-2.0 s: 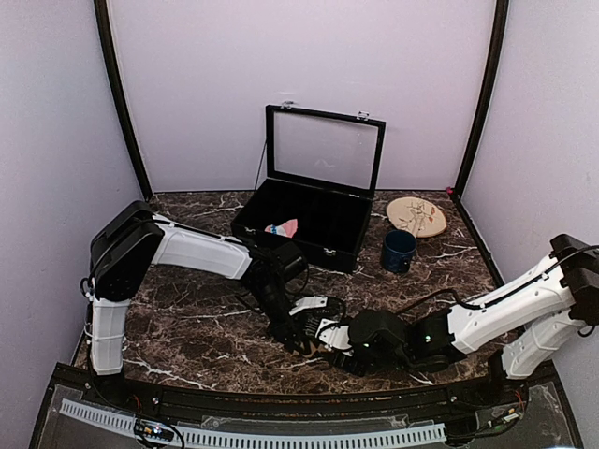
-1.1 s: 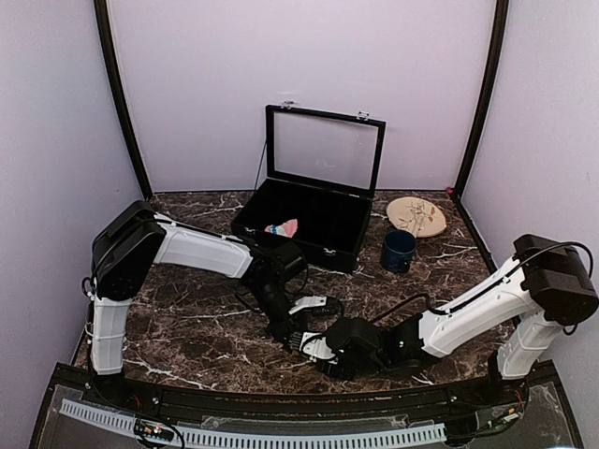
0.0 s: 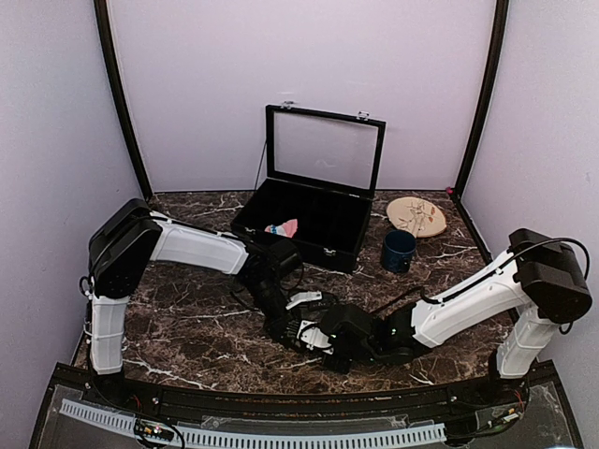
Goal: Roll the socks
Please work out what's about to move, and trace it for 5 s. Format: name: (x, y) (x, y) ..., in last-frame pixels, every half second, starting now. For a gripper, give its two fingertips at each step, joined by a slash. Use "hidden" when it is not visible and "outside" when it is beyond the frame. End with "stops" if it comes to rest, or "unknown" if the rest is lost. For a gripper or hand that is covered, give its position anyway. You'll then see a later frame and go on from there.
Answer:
brown argyle rolled socks: (307, 339) (307, 337) (307, 335) (306, 333) (317, 322) (320, 275) (316, 219) (322, 207) (321, 204) (321, 205) (322, 212)
robot's left gripper: (302, 343)/(302, 350) (296, 338)/(296, 346) (287, 327)/(289, 334) (269, 310)/(273, 317) (238, 247)/(248, 254) (214, 209)/(229, 212) (223, 201)/(237, 202) (233, 207)/(246, 208) (239, 218)/(246, 219) (241, 217)/(243, 217) (237, 221)/(239, 222)
robot's right gripper: (313, 349)/(315, 344) (313, 347)/(315, 342) (316, 347)/(318, 342) (318, 348)/(320, 343) (327, 334)/(329, 331) (326, 292)/(330, 289) (324, 231)/(328, 229) (328, 220)/(332, 219) (327, 218)/(330, 216) (327, 218)/(331, 216) (329, 228)/(333, 226)

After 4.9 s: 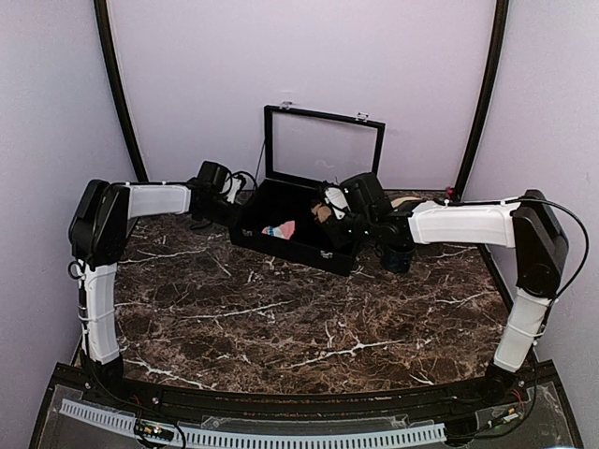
brown argyle rolled socks: (322, 211) (321, 217) (320, 227) (319, 242) (317, 251) (317, 257) (319, 260) (319, 262) stops
black box with glass lid: (307, 196) (302, 201) (296, 205) (289, 210) stops
pink and blue rolled socks: (280, 230) (275, 237) (269, 243) (263, 250) stops
robot's left gripper: (238, 220)/(240, 221) (231, 228)/(233, 228) (222, 236)/(224, 237) (216, 242)/(218, 243) (215, 243)/(217, 243) (214, 244)/(216, 244) (214, 244)/(216, 245) (214, 245)/(217, 245) (214, 244)/(217, 245) (214, 245)/(216, 246) (208, 244)/(219, 248)
robot's right gripper: (329, 225)/(332, 223) (329, 230)/(332, 228) (324, 240)/(327, 238) (327, 253)/(330, 251) (324, 263)/(328, 261) (326, 265)/(329, 263) (330, 266)/(333, 264) (325, 272)/(329, 270) (320, 273)/(330, 268) (321, 271)/(334, 264) (325, 266)/(339, 258)

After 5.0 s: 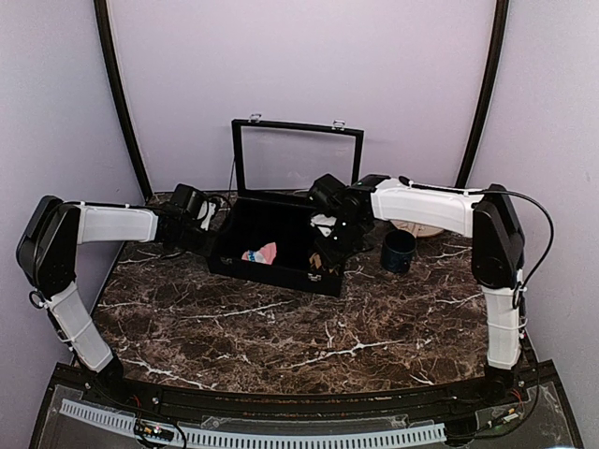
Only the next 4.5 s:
robot's left gripper: (207, 244)/(219, 248) (206, 244)/(220, 248) (203, 244)/(220, 249) (203, 233)/(220, 238) (202, 230)/(220, 235) (202, 230)/(220, 235) (202, 230)/(221, 235) (202, 227)/(221, 232) (180, 184)/(205, 187) (161, 191)/(187, 194)
robot's right gripper: (325, 265)/(339, 257) (325, 253)/(329, 251) (328, 269)/(330, 268) (327, 268)/(329, 267) (319, 250)/(324, 248) (316, 259)/(320, 257) (316, 266)/(320, 264) (314, 267)/(324, 262) (334, 213)/(359, 204) (418, 196)/(456, 200)

